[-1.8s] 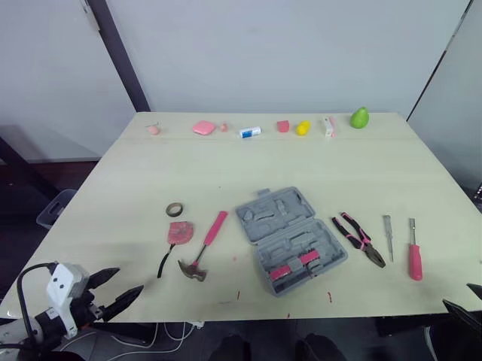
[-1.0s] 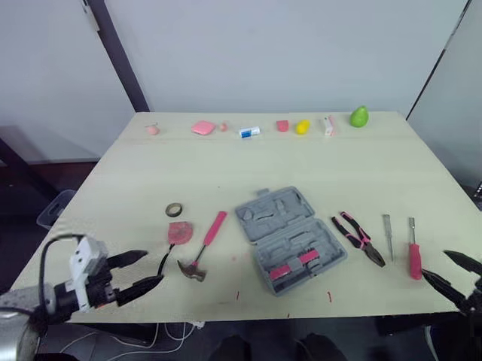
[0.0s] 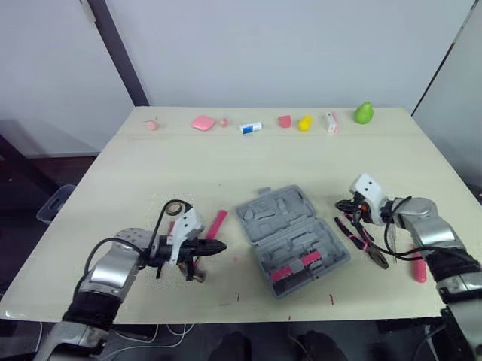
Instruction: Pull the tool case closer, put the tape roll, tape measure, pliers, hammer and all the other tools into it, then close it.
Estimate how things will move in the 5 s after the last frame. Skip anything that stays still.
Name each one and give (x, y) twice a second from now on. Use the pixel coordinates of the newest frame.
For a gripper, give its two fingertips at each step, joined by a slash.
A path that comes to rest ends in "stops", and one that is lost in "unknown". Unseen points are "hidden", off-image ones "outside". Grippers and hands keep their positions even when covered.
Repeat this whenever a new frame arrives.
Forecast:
grey plastic tool case: (291, 241) (289, 242) (287, 242) (288, 245) (287, 254) (283, 268) (283, 272) (284, 276) (284, 281) stops
left gripper: (227, 245)/(227, 247) (236, 249)/(236, 251) (246, 252)/(246, 254) (252, 249)/(252, 252) (249, 249)/(249, 251) (246, 258)/(245, 261) (246, 262)/(245, 265) (246, 267)/(244, 270) (246, 272)/(244, 275) stops
right gripper: (335, 204)/(336, 206) (326, 210)/(326, 212) (316, 216)/(317, 218) (315, 221)/(316, 223) (317, 239)/(318, 241) (318, 257)/(319, 259) (319, 262)/(319, 264) (319, 266)/(320, 268) (320, 271)/(321, 273) (324, 272)/(324, 274) (336, 266)/(336, 268)

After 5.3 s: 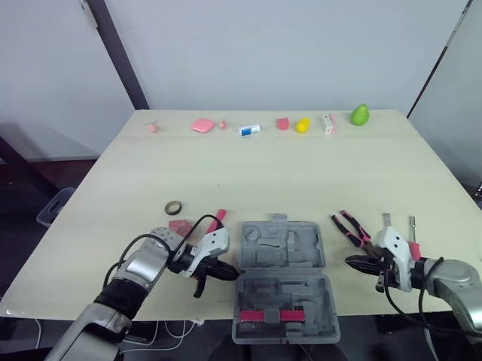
black tape roll: (174, 208) (174, 208) (174, 208) (174, 208) (174, 208) (174, 208) (174, 208) (174, 208) hidden hidden (201, 208)
left gripper: (240, 274)/(239, 276) (195, 266)/(202, 272) (150, 258)/(165, 268) (105, 250)/(129, 265) (129, 231)/(141, 245) (153, 212)/(153, 226) (173, 198)/(163, 211) (176, 202)/(166, 214) (175, 205)/(168, 214) (166, 205)/(162, 212) (201, 208)/(198, 216)
right gripper: (345, 259)/(345, 262) (381, 266)/(373, 273) (418, 273)/(402, 284) (454, 279)/(430, 296) (417, 252)/(399, 275) (380, 225)/(368, 255) (350, 203)/(343, 239) (351, 203)/(343, 239) (352, 203)/(343, 239) (351, 206)/(343, 242) (354, 210)/(347, 247)

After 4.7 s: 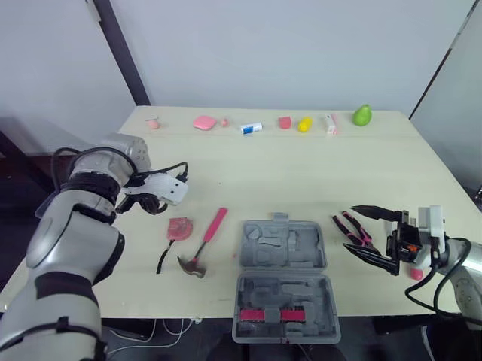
black tape roll: (158, 205) (230, 210) (258, 233) (253, 229) stops
left gripper: (158, 204)/(154, 211) (230, 211)/(227, 219) (261, 237)/(257, 244) (256, 231)/(252, 237) (255, 230)/(252, 236) (256, 230)/(253, 236) (257, 228)/(254, 236) (261, 218)/(257, 235) (264, 211)/(259, 234) (264, 217)/(261, 233) (264, 224)/(262, 232)
right gripper: (350, 208)/(343, 244) (357, 211)/(350, 248) (362, 218)/(356, 256) (363, 223)/(357, 260) (363, 222)/(358, 260) (364, 221)/(358, 259) (364, 220)/(358, 258) (364, 219)/(358, 256) (364, 217)/(357, 255) (364, 216)/(355, 252) (364, 215)/(353, 250)

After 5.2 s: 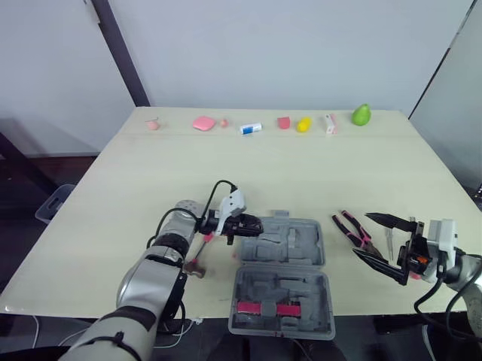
pink tape measure: hidden hidden (180, 232) (180, 232) (180, 232) (180, 232) (176, 239) (167, 254) (158, 270) stops
left gripper: (264, 226)/(263, 232) (263, 224)/(264, 235) (219, 202)/(222, 213) (153, 250)/(169, 265) (132, 261)/(155, 276) (151, 242)/(176, 253) (157, 246)/(179, 253) (156, 267)/(167, 272) (154, 288)/(156, 290) (152, 286)/(161, 298) (145, 263)/(158, 293)
right gripper: (364, 214)/(352, 249) (364, 216)/(352, 250) (369, 218)/(355, 250) (423, 256)/(400, 276) (433, 269)/(407, 288) (392, 245)/(374, 276) (359, 232)/(349, 272) (348, 234)/(342, 277) (337, 235)/(336, 282) (336, 239)/(337, 286) (337, 239)/(336, 286)

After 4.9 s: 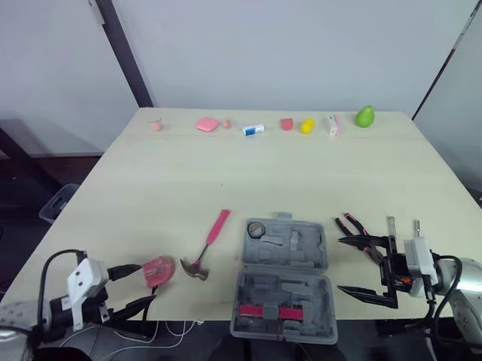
pink tape measure: (157, 272) (157, 272) (160, 270) (163, 269) (161, 268) (184, 256) (251, 230) (296, 215) (309, 219) (321, 223) (350, 256)
left gripper: (142, 266)/(157, 296) (154, 252)/(162, 282) (161, 252)/(169, 281) (166, 254)/(173, 281) (165, 255)/(170, 281) (190, 241)/(191, 271) (259, 215)/(255, 246) (297, 199)/(290, 232) (288, 199)/(282, 233) (280, 199)/(273, 234) (257, 216)/(246, 257)
right gripper: (337, 240)/(337, 287) (337, 238)/(334, 283) (337, 235)/(334, 280) (337, 234)/(334, 278) (338, 234)/(335, 279) (333, 230)/(329, 267) (322, 219)/(312, 238) (316, 214)/(304, 222) (320, 219)/(313, 224) (324, 223)/(321, 227) (351, 257)/(349, 260)

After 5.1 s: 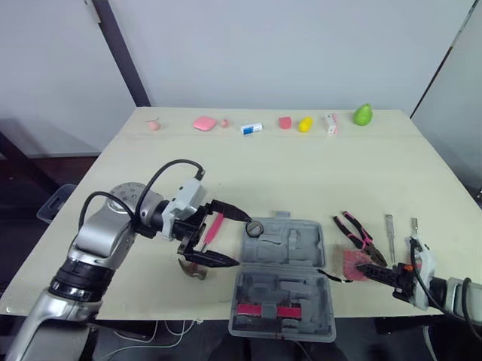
pink tape measure: (357, 265) (351, 275) (352, 276) (352, 276) (352, 276) (355, 272) (360, 268) (343, 233) (319, 233) (309, 237) (307, 233)
left gripper: (252, 220)/(240, 263) (252, 227)/(239, 272) (250, 229)/(237, 275) (249, 231)/(236, 278) (249, 231)/(235, 279) (248, 230)/(235, 278) (247, 230)/(234, 278) (237, 222)/(231, 266) (226, 216)/(226, 257) (222, 214)/(223, 254) (221, 214)/(221, 253)
right gripper: (358, 265)/(355, 268) (352, 276)/(349, 279) (374, 263)/(363, 283) (360, 257)/(356, 290) (348, 260)/(349, 295) (349, 257)/(348, 290) (352, 253)/(350, 283) (337, 222)/(333, 248) (314, 224)/(310, 246) (305, 227)/(302, 247) (304, 220)/(304, 240)

